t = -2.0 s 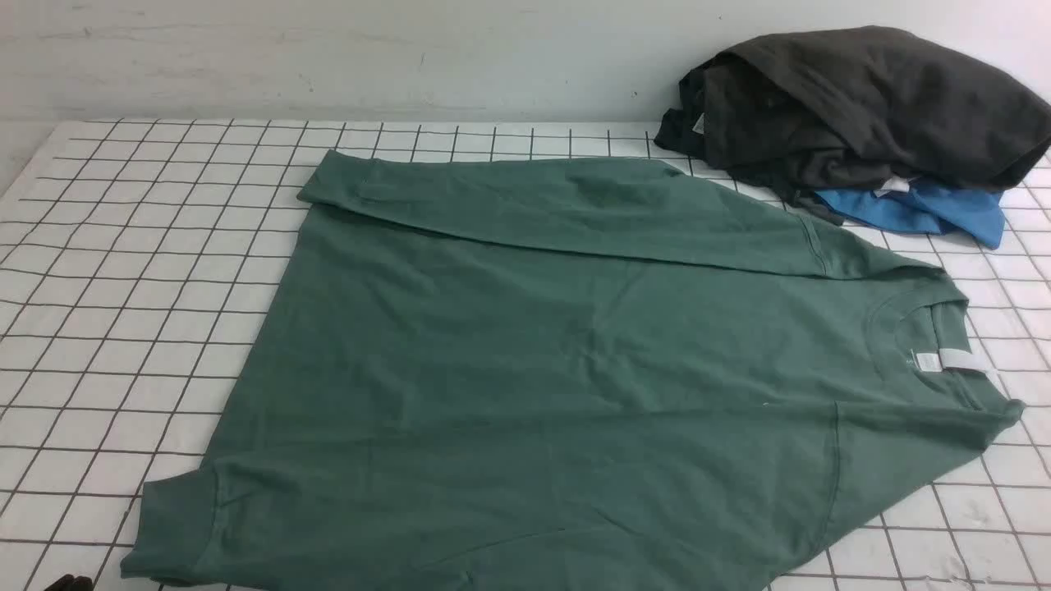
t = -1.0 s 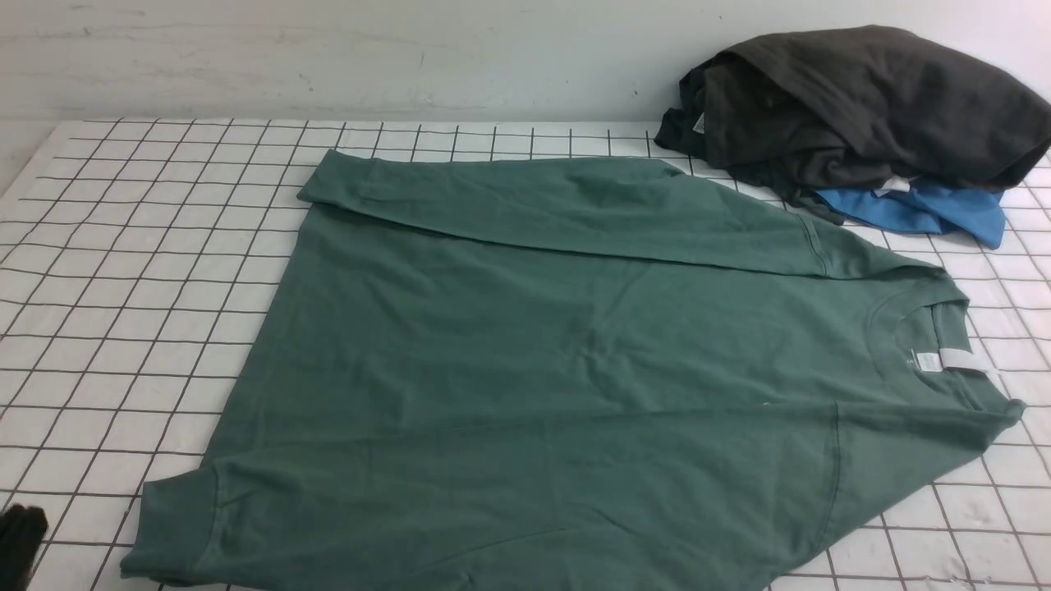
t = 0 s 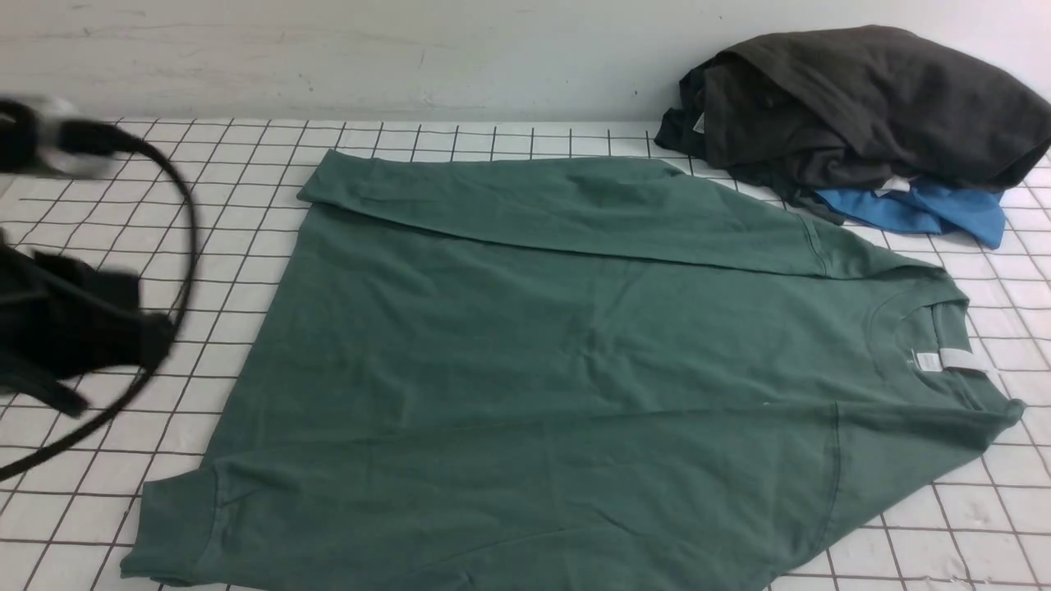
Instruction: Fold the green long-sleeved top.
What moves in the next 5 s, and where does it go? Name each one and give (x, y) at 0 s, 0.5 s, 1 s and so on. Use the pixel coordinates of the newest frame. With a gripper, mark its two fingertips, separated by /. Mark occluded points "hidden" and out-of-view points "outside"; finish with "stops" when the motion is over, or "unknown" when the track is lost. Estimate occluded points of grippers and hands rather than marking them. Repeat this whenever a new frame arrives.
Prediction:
robot's left gripper: (138, 303)/(138, 303) (150, 508)/(185, 501) (163, 501)/(174, 499) (233, 207)/(236, 208) (284, 260)/(286, 261) (268, 241)/(270, 242) (280, 249)/(282, 249) (291, 232)/(293, 232) (306, 246)/(323, 249) (283, 177)/(334, 172) (330, 183)/(332, 183)
robot's right gripper: outside (938, 509)/(939, 509) (918, 466)/(918, 466) (917, 439)/(918, 439) (895, 381)/(897, 380) (786, 392)/(826, 377) (823, 416)/(827, 414) (904, 359)/(905, 359) (910, 384)/(915, 383) (825, 395)/(857, 388) (786, 378)/(817, 370)

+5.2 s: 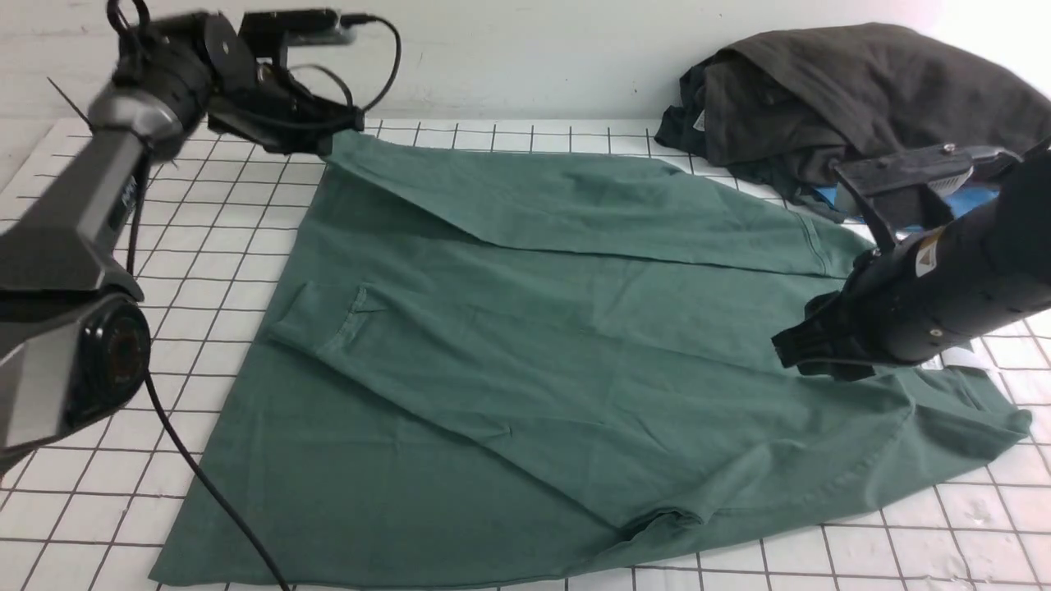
green long-sleeved top: (560, 366) (562, 376) (562, 378) (562, 378) (562, 378) (579, 367) (587, 360) (592, 358) (601, 360) stops
robot's left gripper: (329, 140)/(331, 140) (291, 230)/(294, 230) (278, 301)/(284, 302) (185, 384)/(243, 420) (196, 567)/outside (224, 469)/(224, 469) (225, 455)/(225, 455) (222, 422)/(222, 422) (225, 171)/(225, 172) (239, 260)/(245, 263) (292, 355)/(323, 374)
robot's right gripper: (805, 359)/(836, 349) (889, 325)/(924, 312) (879, 329)/(914, 316) (843, 401)/(873, 385) (786, 422)/(808, 402) (806, 419)/(818, 403) (904, 546)/(914, 476) (887, 485)/(888, 481) (900, 315)/(900, 315) (894, 413)/(894, 413) (911, 422)/(942, 406)

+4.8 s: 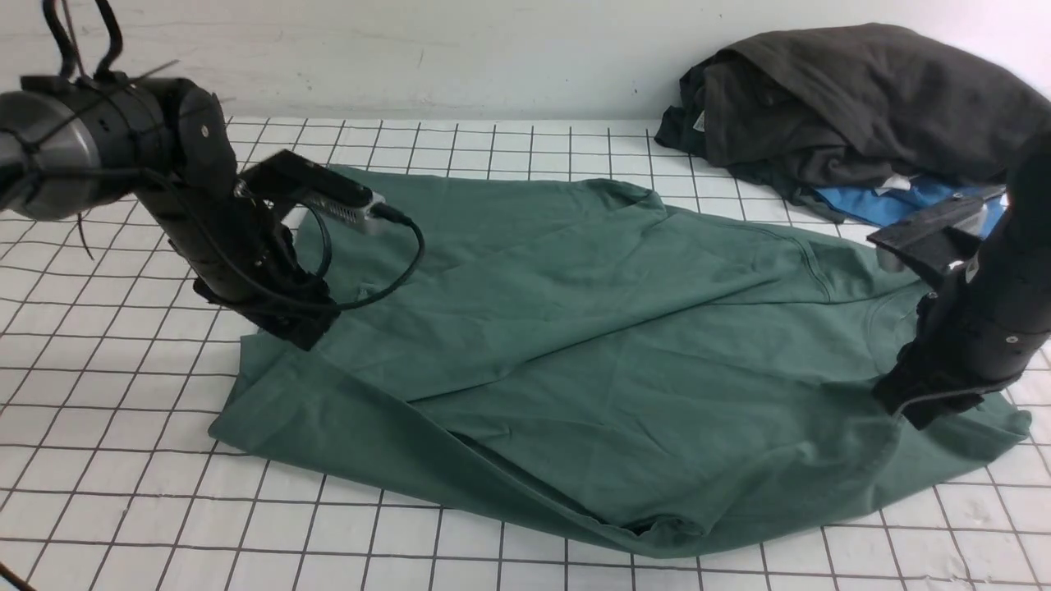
robot's left gripper: (272, 316)/(310, 337) (307, 363)/(311, 366) (297, 278)/(301, 281) (284, 298)/(322, 320) (306, 355)/(326, 367) (299, 310)/(299, 310) (293, 367)/(318, 378) (296, 334)/(302, 336) (285, 334)/(321, 350) (289, 324)/(291, 325) (229, 294)/(231, 295)
robot's right gripper: (912, 418)/(924, 411) (914, 429)/(945, 405) (885, 425)/(913, 399) (876, 427)/(913, 412) (872, 426)/(909, 411) (871, 423)/(908, 408) (868, 419)/(904, 404) (870, 425)/(906, 409) (870, 425)/(907, 409) (871, 425)/(907, 410) (932, 444)/(953, 408)

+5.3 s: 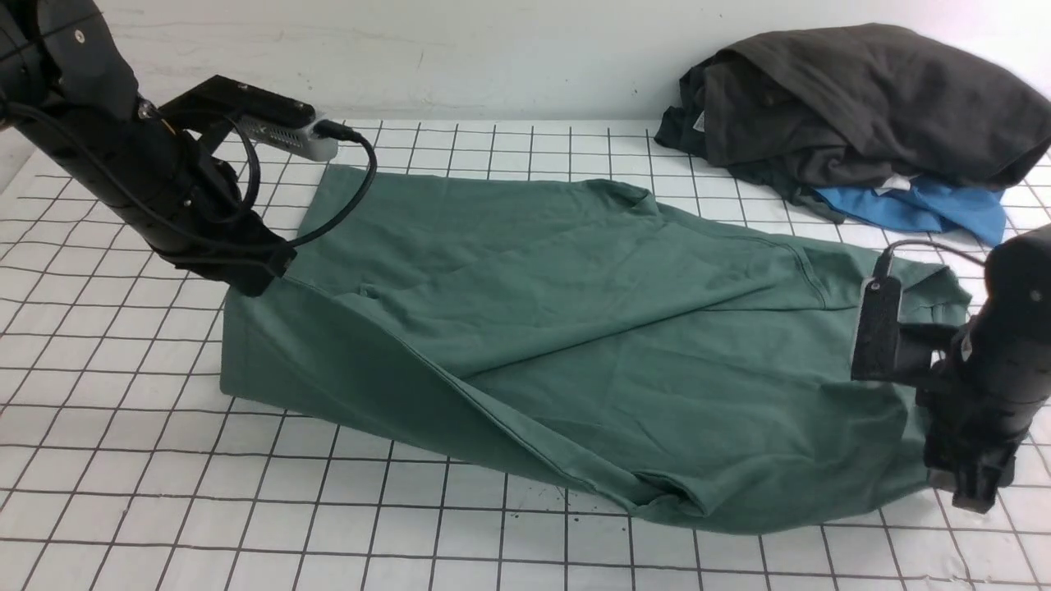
green long-sleeved top: (598, 346) (587, 296) (577, 246) (577, 244) (586, 255) (588, 256) (593, 252) (594, 251) (594, 251) (649, 239) (680, 236)
robot's left gripper: (258, 280)/(260, 281) (253, 269)/(255, 269) (202, 86)/(205, 86) (276, 110)/(278, 110) (268, 94)/(309, 94) (426, 228)/(426, 228) (377, 178)/(377, 178) (351, 273)/(351, 273) (289, 43)/(289, 43) (160, 113)/(160, 113) (22, 448)/(22, 448)
robot's right gripper: (941, 482)/(944, 437) (947, 449)/(947, 447) (929, 223)/(931, 221) (862, 229)/(863, 228) (855, 187)/(894, 173) (731, 249)/(731, 249) (816, 200)/(817, 200) (879, 280)/(882, 279) (941, 265)/(995, 269) (926, 277)/(933, 278) outside

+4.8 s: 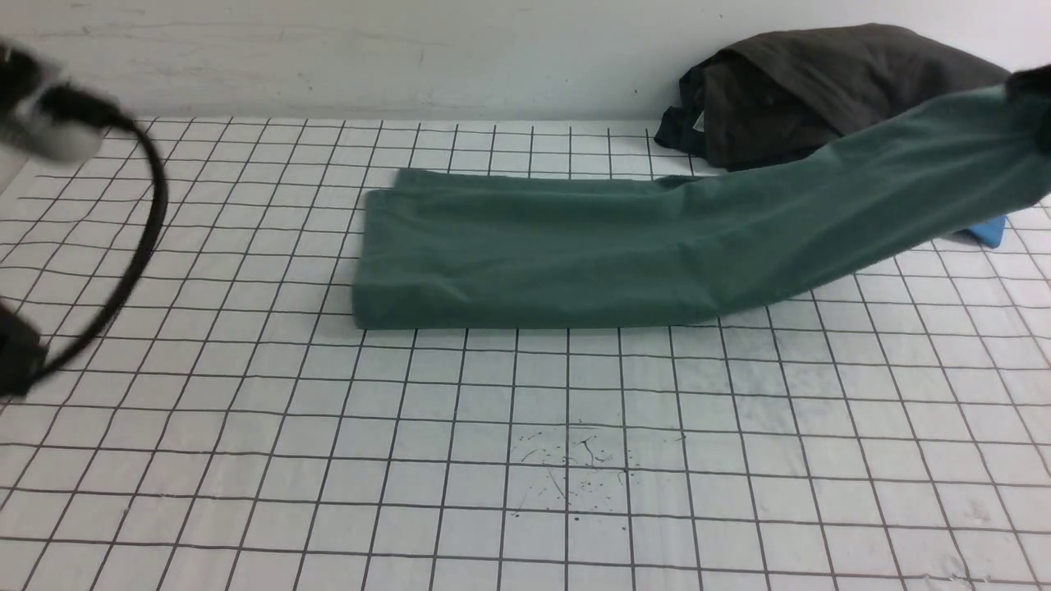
green long-sleeved top: (681, 231) (677, 243) (637, 261) stops
robot's left gripper: (16, 325)/(16, 325) (73, 407)/(74, 407) (79, 398)/(79, 398) (92, 386)/(92, 386) (117, 412)/(117, 412) (61, 455)/(61, 455) (52, 445)/(52, 445) (51, 444)/(51, 444) (51, 444)/(51, 445) (52, 445)/(52, 445) (56, 453)/(56, 453)
robot's right gripper: (1037, 155)/(1046, 155) (696, 112)/(704, 112) (521, 203)/(535, 202) (543, 233)/(563, 230) (514, 186)/(514, 186) (883, 90)/(883, 90) (934, 436)/(934, 436) (922, 500)/(922, 500) outside outside outside

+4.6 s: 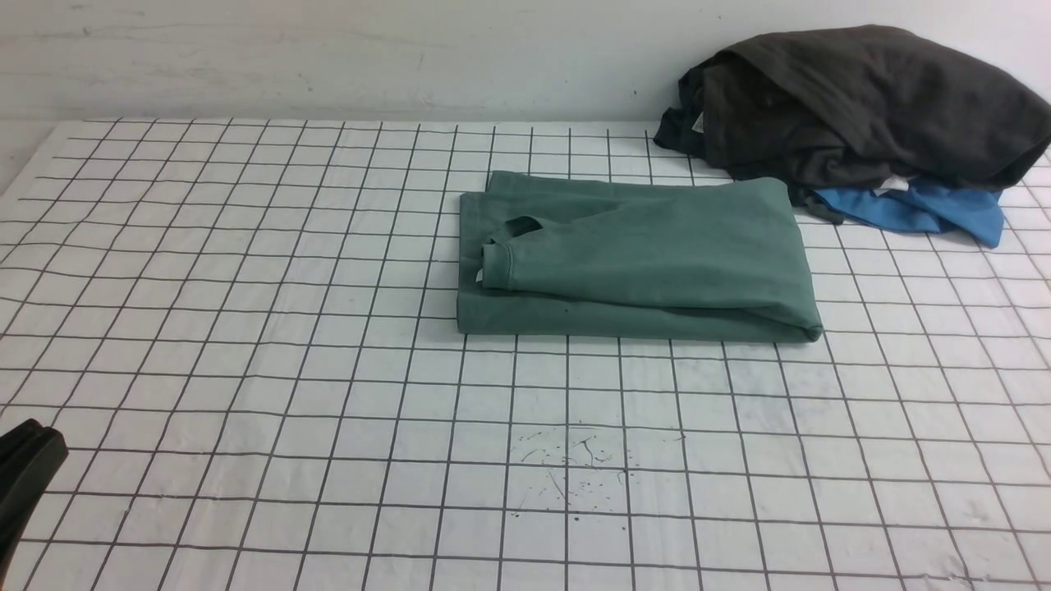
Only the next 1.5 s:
robot's left gripper: (52, 445)/(52, 445) (65, 471)/(65, 471) outside outside

